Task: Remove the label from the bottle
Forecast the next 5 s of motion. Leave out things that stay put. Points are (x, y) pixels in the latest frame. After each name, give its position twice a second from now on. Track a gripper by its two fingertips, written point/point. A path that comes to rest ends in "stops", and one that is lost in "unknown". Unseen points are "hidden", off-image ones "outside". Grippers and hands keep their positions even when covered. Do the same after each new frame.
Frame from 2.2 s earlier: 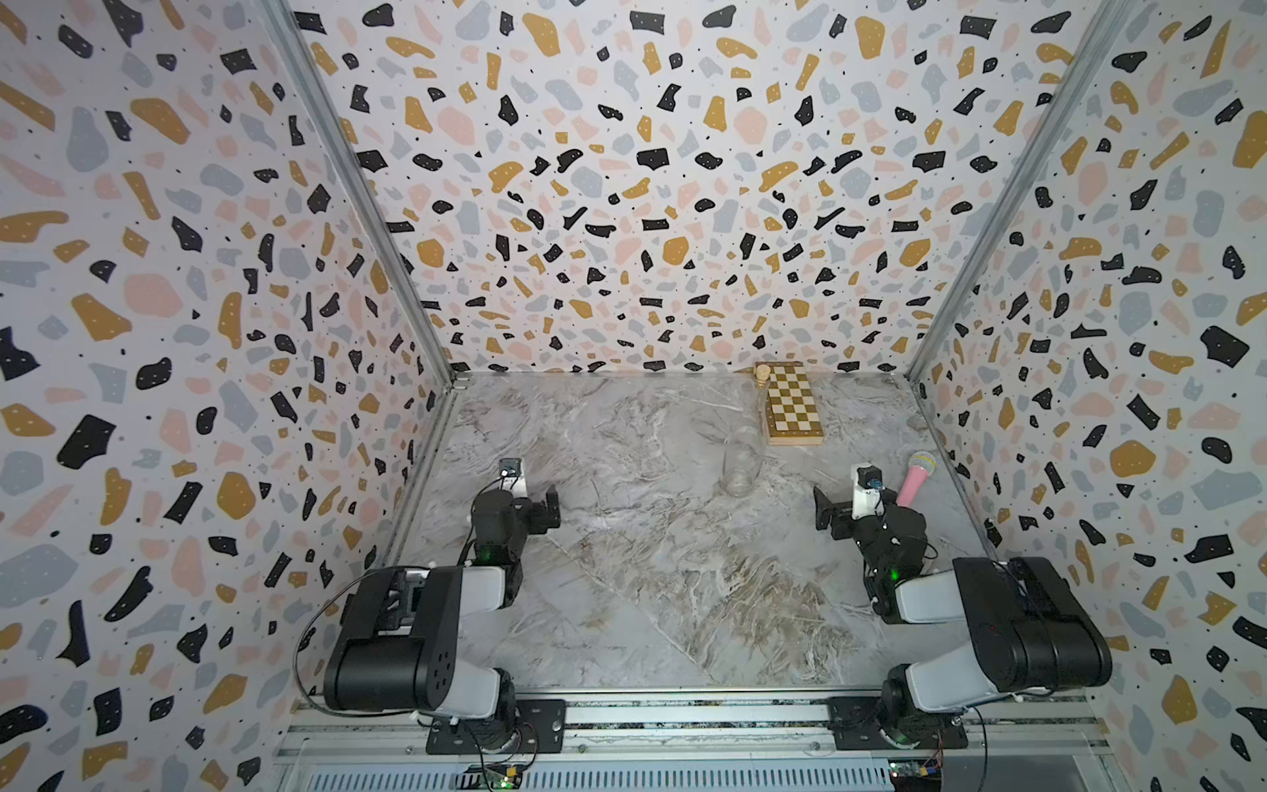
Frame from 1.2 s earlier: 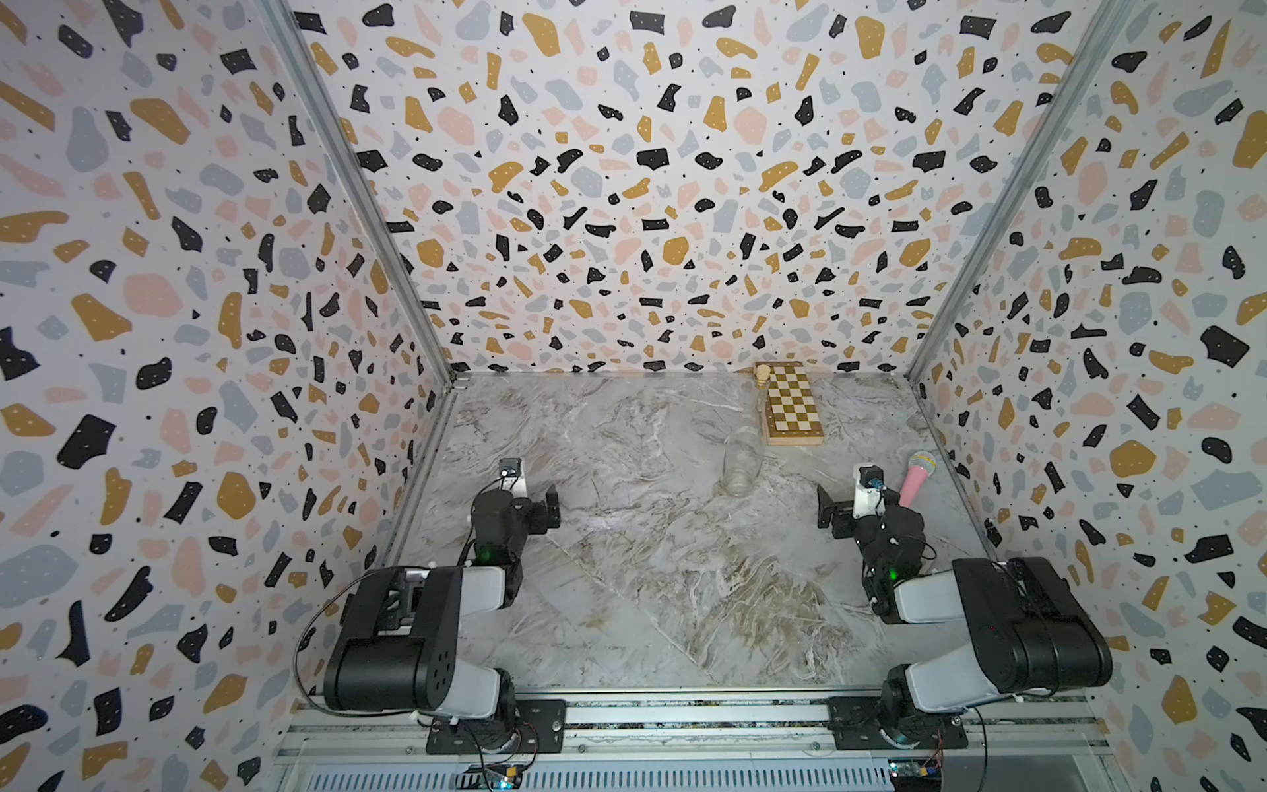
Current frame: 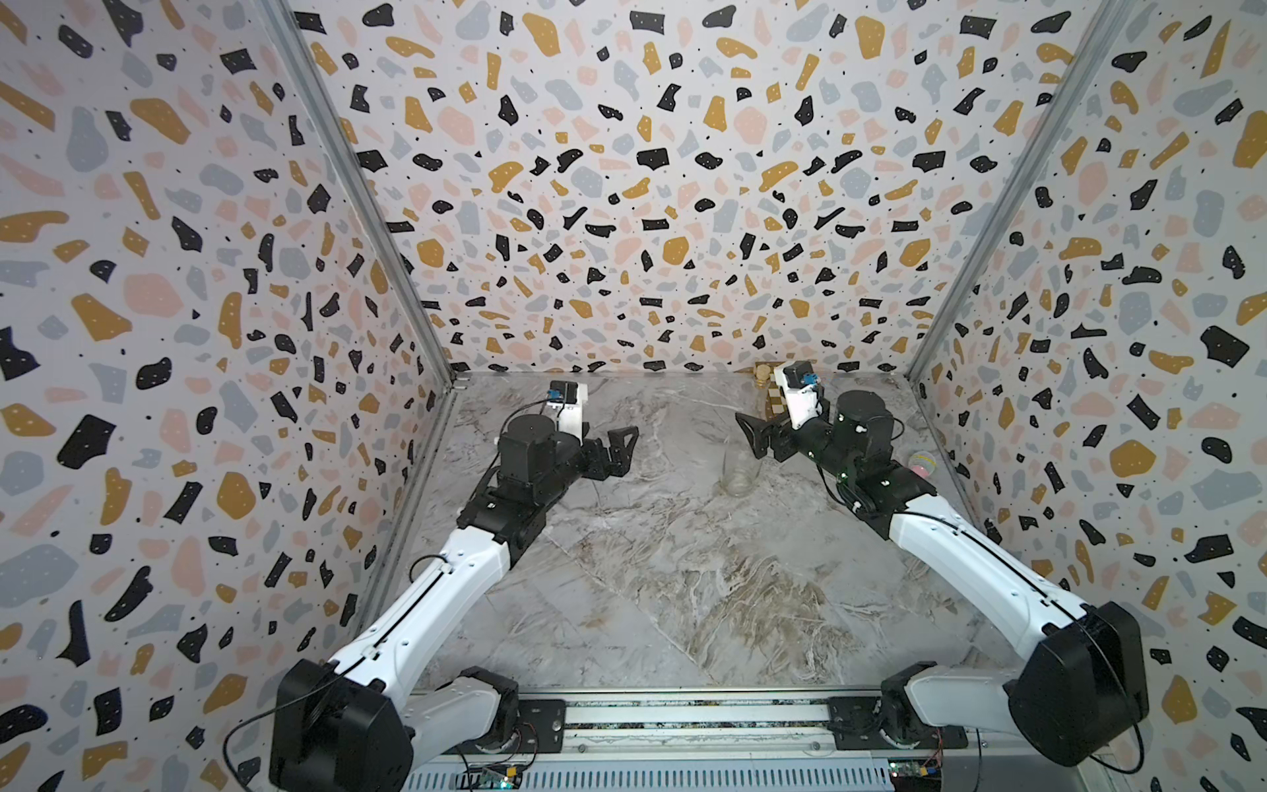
clear glass bottle with cork: (744, 442) (744, 442) (744, 442) (738, 445) (717, 465) (697, 482) (684, 493) stops
robot's left gripper: (590, 426)/(637, 432) (601, 428)/(646, 433) (606, 431)/(650, 433) (603, 430)/(648, 436) (595, 456)/(639, 475) (594, 476)/(636, 497) (595, 473)/(638, 495) (589, 465)/(633, 484) (609, 466)/(647, 493) (640, 440)/(670, 477) (658, 432)/(682, 470)
robot's right gripper: (738, 415)/(781, 390) (746, 400)/(786, 381) (745, 390)/(768, 379) (735, 395)/(746, 386) (703, 431)/(707, 416) (680, 460)/(677, 444) (675, 464)/(671, 448) (676, 470)/(667, 432) (710, 462)/(712, 415) (723, 477)/(742, 435) (721, 472)/(743, 431)

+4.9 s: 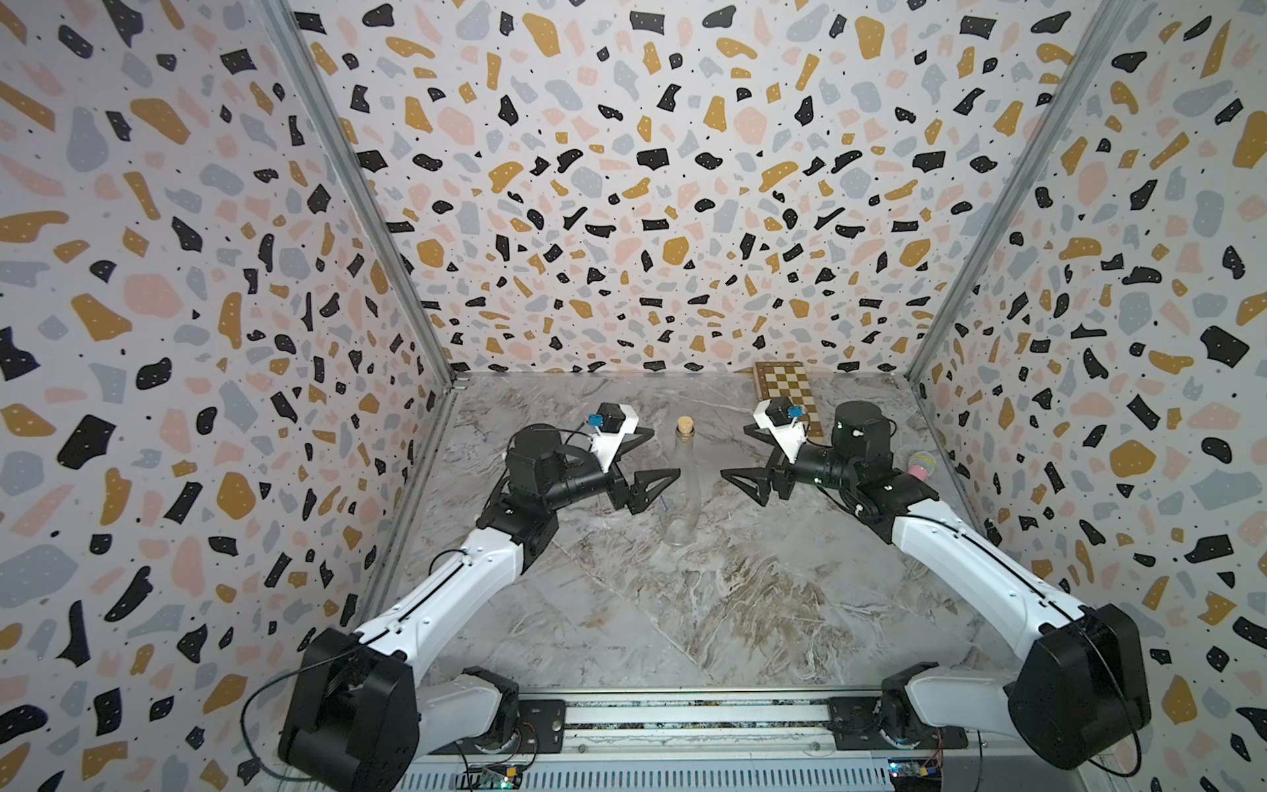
clear glass bottle with cork: (683, 489) (683, 489) (683, 489) (671, 487) (644, 484) (617, 481) (612, 482) (616, 484) stops
small blue label: hidden hidden (661, 497) (653, 499) (635, 501) (620, 501) hidden hidden hidden hidden (634, 509)
robot's left gripper: (654, 434)/(679, 473) (672, 419)/(693, 454) (687, 435)/(700, 460) (688, 437)/(695, 448) (641, 430)/(654, 436) (598, 432)/(614, 433) (583, 444)/(599, 441) (592, 447)/(608, 442) (599, 444)/(629, 436) (591, 459)/(651, 458) (599, 471)/(651, 504)
robot's right gripper: (722, 472)/(743, 431) (720, 473)/(742, 433) (719, 474)/(741, 434) (720, 472)/(742, 433) (695, 476)/(725, 436) (681, 531)/(700, 484) (671, 549)/(682, 506) (671, 553)/(681, 510) (672, 552)/(682, 507) (674, 553)/(685, 506) (681, 526)/(690, 478)

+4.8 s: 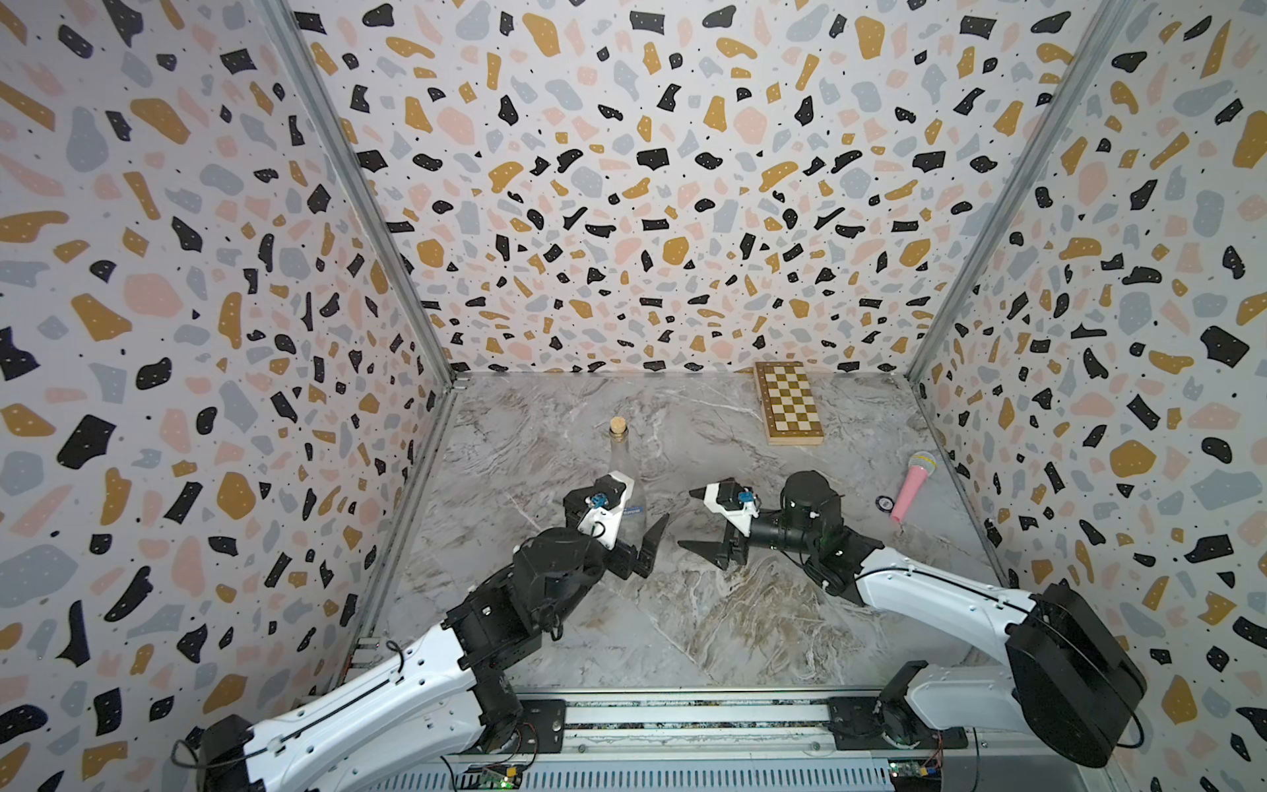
robot's left gripper: (610, 483)/(664, 514) (594, 459)/(638, 492) (603, 441)/(641, 472) (619, 430)/(647, 455) (622, 433)/(635, 442) (608, 440)/(623, 446) (603, 440)/(620, 444) (606, 437)/(622, 439) stops
robot's right gripper: (680, 541)/(691, 494) (677, 525)/(681, 476) (675, 529)/(677, 480) (675, 532)/(675, 484) (674, 534)/(674, 487) (674, 544)/(670, 498) (669, 536)/(667, 500) (669, 521)/(671, 491) (650, 522)/(650, 493) stops

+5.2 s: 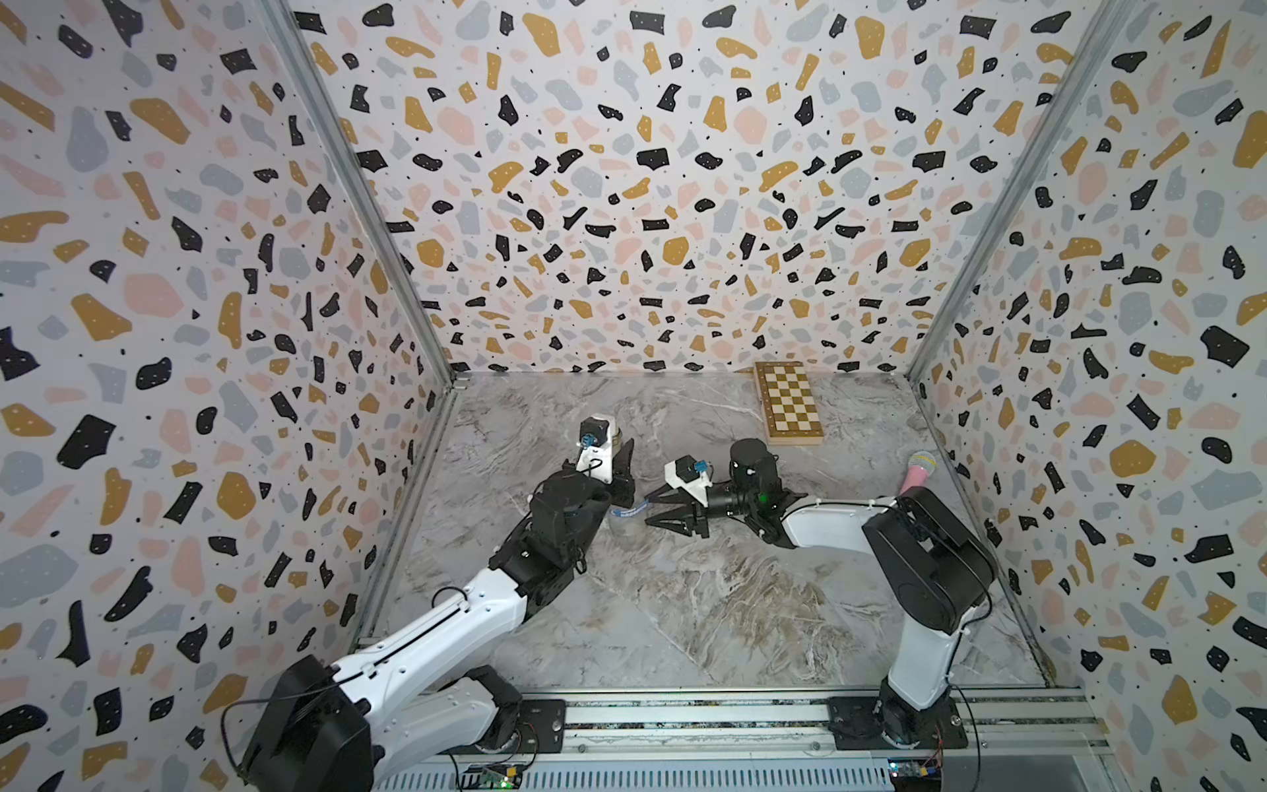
robot's right gripper: (645, 522)/(645, 500) (646, 521)/(645, 504) (645, 518)/(645, 506) (645, 515)/(645, 507) (646, 512)/(646, 510) (646, 512)/(646, 511) (645, 516)/(645, 514) (646, 517)/(646, 516) (645, 520)/(645, 519) stops

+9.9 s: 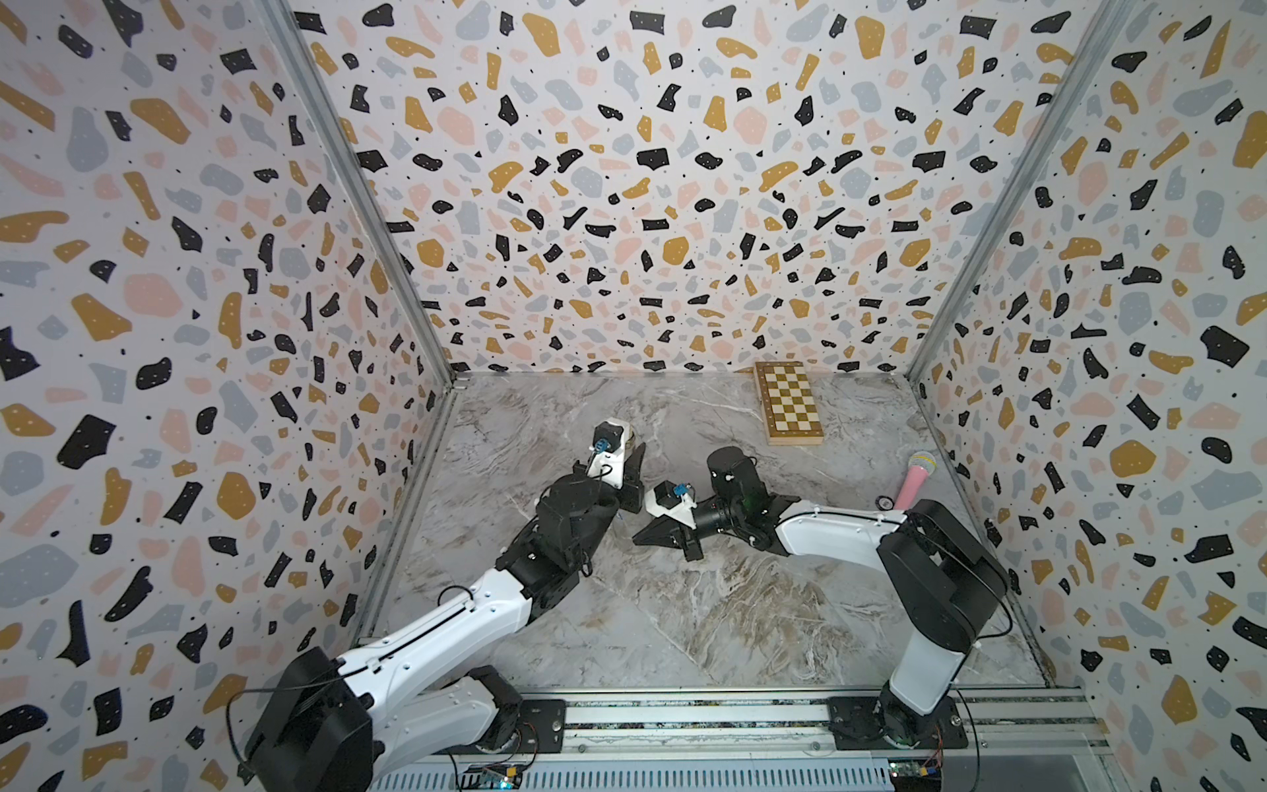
clear glass bottle with cork: (622, 489) (622, 489) (622, 489) (622, 489) (622, 489) (622, 489) (622, 489) (621, 489) (621, 487) (632, 472) (647, 438)
small blue label: (626, 525) (624, 526) (624, 527) (624, 527) (624, 529) (624, 529) (624, 529) (624, 539) (629, 546) (651, 553) (663, 529)
robot's left gripper: (625, 440)/(641, 445) (625, 440)/(641, 445) (625, 440)/(641, 445) (626, 440)/(641, 445) (626, 440)/(641, 445) (626, 439)/(641, 444) (626, 439)/(641, 444) (625, 439)/(640, 444) (622, 438)/(638, 443) (637, 418)/(652, 423) (648, 378)/(663, 382)
robot's right gripper: (633, 543)/(633, 542) (633, 544)/(632, 542) (631, 544)/(631, 543) (631, 546)/(631, 544) (631, 545)/(631, 544) (631, 546)/(631, 544) (631, 547)/(631, 546) (630, 555)/(630, 553) (640, 555)/(639, 553) (666, 564)/(666, 563) (678, 537)/(678, 536)

